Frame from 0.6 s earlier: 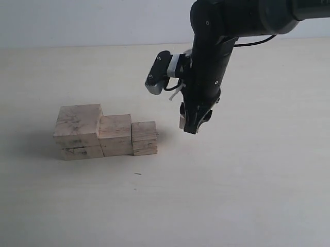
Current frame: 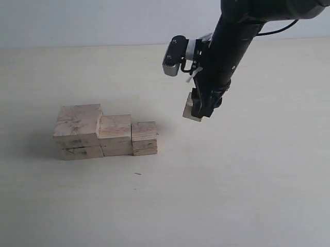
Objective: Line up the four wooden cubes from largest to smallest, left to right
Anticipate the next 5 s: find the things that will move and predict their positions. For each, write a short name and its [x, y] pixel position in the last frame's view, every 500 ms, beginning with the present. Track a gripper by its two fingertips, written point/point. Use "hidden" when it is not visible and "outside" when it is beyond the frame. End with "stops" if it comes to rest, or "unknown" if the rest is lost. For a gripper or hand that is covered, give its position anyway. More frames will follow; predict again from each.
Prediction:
smallest wooden cube: [194, 108] [182, 121] [170, 134] [168, 135] [168, 136] [168, 136] [168, 136] [164, 137] stops
robot's right gripper: [195, 117]/[198, 101] [194, 132]/[192, 116] [175, 143]/[173, 127] [172, 145]/[170, 128] [171, 144]/[169, 124] [189, 127]/[191, 118] [186, 143]/[186, 142] [178, 141]/[179, 140] [183, 136]/[183, 135] [195, 87]/[196, 87] [208, 36]/[209, 36]

